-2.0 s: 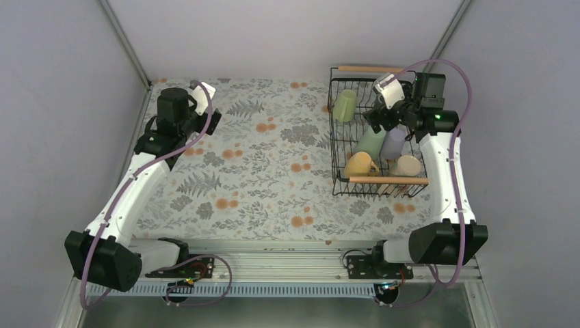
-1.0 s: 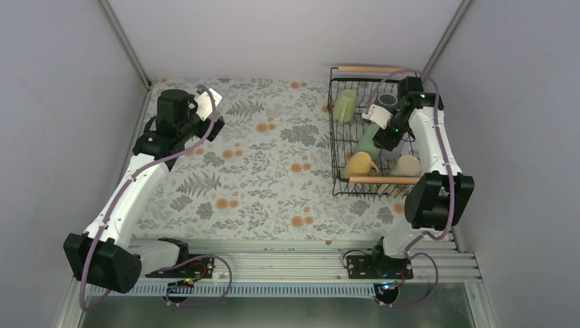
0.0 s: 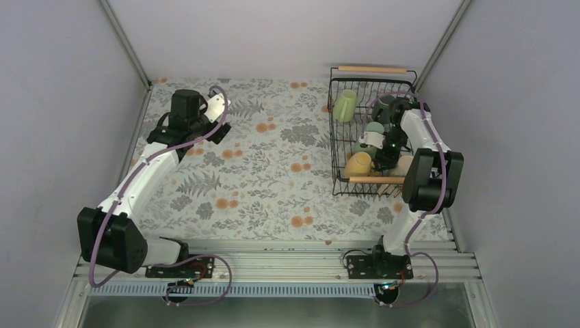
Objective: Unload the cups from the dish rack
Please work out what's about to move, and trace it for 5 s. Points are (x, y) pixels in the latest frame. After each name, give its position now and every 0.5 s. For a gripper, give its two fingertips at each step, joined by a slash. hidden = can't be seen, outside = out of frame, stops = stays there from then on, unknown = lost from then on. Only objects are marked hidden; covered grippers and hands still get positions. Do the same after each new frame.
yellow mug: (360, 166) (358, 164) (358, 154) (352, 114) (328, 100) (304, 105) (287, 119) (282, 117) (253, 91) (196, 97) (171, 126)
robot's left gripper: (204, 103)/(228, 124) (207, 102)/(230, 122) (220, 99)/(242, 122) (237, 84)/(260, 108) (260, 86)/(280, 115) (267, 93)/(284, 124) (268, 94)/(283, 120) (276, 106)/(277, 109) (237, 73)/(239, 75) (184, 79)/(185, 81) (164, 122)/(165, 123)
robot's right gripper: (378, 170)/(382, 157) (374, 172)/(375, 166) (374, 165)/(374, 162) (368, 122)/(369, 119) (336, 118)/(336, 115) (313, 121)/(313, 118) (296, 139)/(296, 136) (294, 142)/(294, 136) (303, 140)/(309, 119) (332, 114)/(350, 95) (338, 103)/(356, 92)

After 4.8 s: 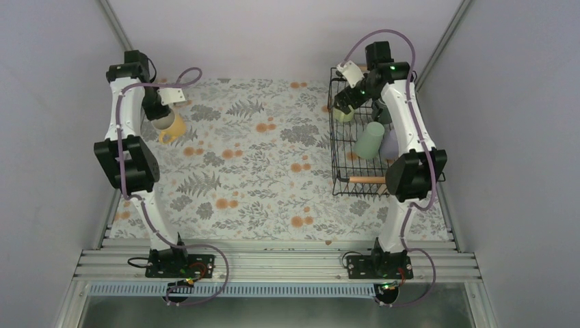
light green mug: (344, 106) (344, 106) (344, 106) (345, 106) (345, 105) (346, 104) (346, 89) (335, 80) (322, 79) (300, 94) (298, 95)
robot's left gripper: (166, 113)/(166, 115) (165, 118)/(166, 120) (167, 118)/(167, 120) (165, 108)/(171, 118) (180, 79)/(192, 105) (208, 76)/(218, 105) (238, 83)/(248, 114) (260, 72)/(274, 103) (274, 86)/(283, 101) (285, 86)/(296, 102) (287, 87)/(290, 90)
robot's right gripper: (336, 106)/(355, 91) (338, 108)/(354, 101) (341, 112)/(356, 107) (338, 114)/(355, 109) (339, 116)/(352, 112) (349, 115)/(353, 113) (353, 104)/(356, 104) (340, 97)/(341, 96) (330, 92)/(330, 92) (310, 108)/(310, 108) (309, 110)/(310, 111)

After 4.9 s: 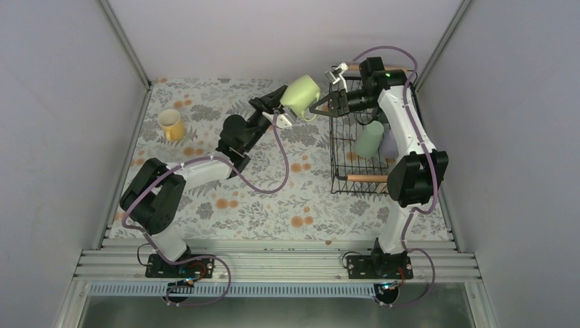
light green mug: (301, 96) (278, 90) (219, 106) (172, 146) (163, 169) stops
robot's left gripper: (287, 87)/(290, 91) (280, 89)/(281, 90) (207, 78)/(208, 80) (158, 138)/(159, 139) (161, 160)/(161, 161) (161, 161)/(161, 166) (153, 128)/(155, 151) (192, 90)/(201, 123) (209, 80)/(227, 112) (220, 77)/(238, 109) (238, 85)/(255, 116)
robot's right gripper: (310, 110)/(310, 111) (310, 111)/(319, 104) (334, 113)/(356, 98) (338, 116)/(360, 101) (342, 119)/(365, 102) (346, 119)/(369, 101) (365, 121)/(390, 105) (364, 142)/(387, 128) (365, 131)/(388, 121) (364, 128)/(383, 120) (369, 128)/(383, 123)

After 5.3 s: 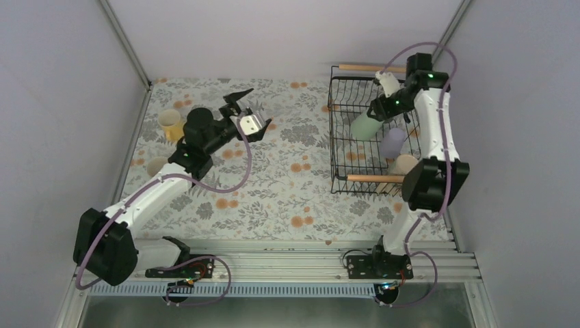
mint green tumbler: (368, 124) (340, 110) (311, 115) (303, 122) (297, 114) (269, 113) (213, 160) (204, 178) (207, 174) stops
robot's left gripper: (253, 90)/(270, 119) (273, 96)/(290, 124) (287, 103)/(303, 130) (284, 108)/(292, 118) (284, 113)/(285, 115) (247, 83)/(248, 85) (205, 145)/(205, 146) (200, 163)/(200, 165) (221, 142)/(219, 158) (239, 119)/(239, 140) (257, 110)/(260, 136)
robot's right gripper: (370, 115)/(384, 109) (354, 102)/(364, 95) (329, 105)/(334, 101) (319, 113)/(323, 109) (317, 118)/(326, 109) (343, 108)/(369, 94) (356, 100)/(383, 90) (357, 106)/(384, 95) (371, 108)/(399, 99) (367, 122)/(391, 116) (360, 115)/(383, 113)

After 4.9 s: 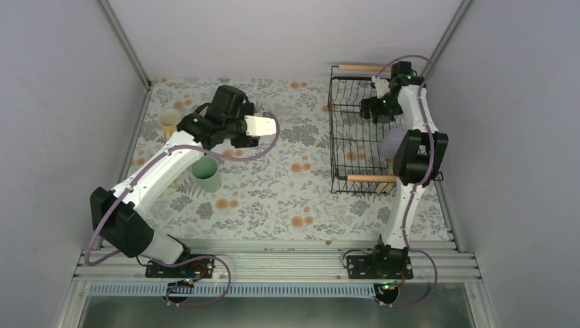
robot's left gripper: (255, 112)/(258, 136) (264, 102)/(272, 133) (269, 104)/(278, 135) (269, 110)/(277, 141) (267, 108)/(275, 139) (266, 109)/(275, 140) (266, 111)/(275, 142) (266, 112)/(275, 143) (267, 109)/(276, 140) (267, 110)/(276, 141) (267, 115)/(275, 145)
robot's right gripper: (361, 115)/(384, 112) (355, 116)/(377, 116) (363, 121)/(374, 121) (364, 114)/(378, 115) (362, 108)/(376, 109) (362, 115)/(370, 116) (365, 114)/(366, 114) (365, 102)/(367, 103) (361, 106)/(382, 99) (368, 111)/(385, 92) (367, 113)/(380, 91)

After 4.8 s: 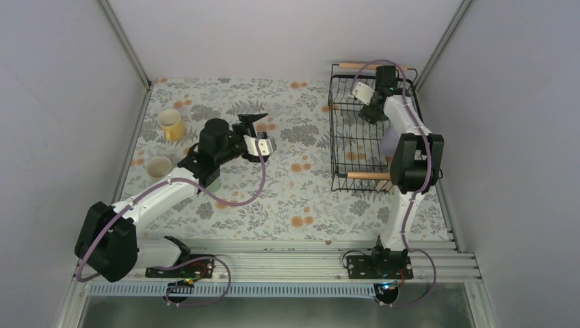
dark grey-green mug: (377, 110) (375, 110) (376, 111) (376, 118) (376, 120) (376, 120) (376, 121) (378, 123) (377, 118) (367, 111) (349, 117)
robot's left gripper: (267, 115)/(275, 145) (265, 116)/(273, 146) (264, 117)/(271, 147) (265, 118)/(273, 148) (267, 120)/(274, 150) (271, 132)/(274, 163) (276, 140)/(276, 171) (277, 145)/(275, 176) (278, 145)/(275, 175) (288, 117)/(293, 148) (292, 94)/(304, 123)
robot's right gripper: (367, 116)/(380, 94) (366, 109)/(377, 88) (366, 100)/(370, 90) (364, 102)/(364, 101) (360, 99)/(371, 83) (357, 111)/(368, 96) (358, 118)/(371, 102) (366, 116)/(367, 114) (362, 114)/(364, 112) (356, 82)/(359, 80) (337, 99)/(339, 97)

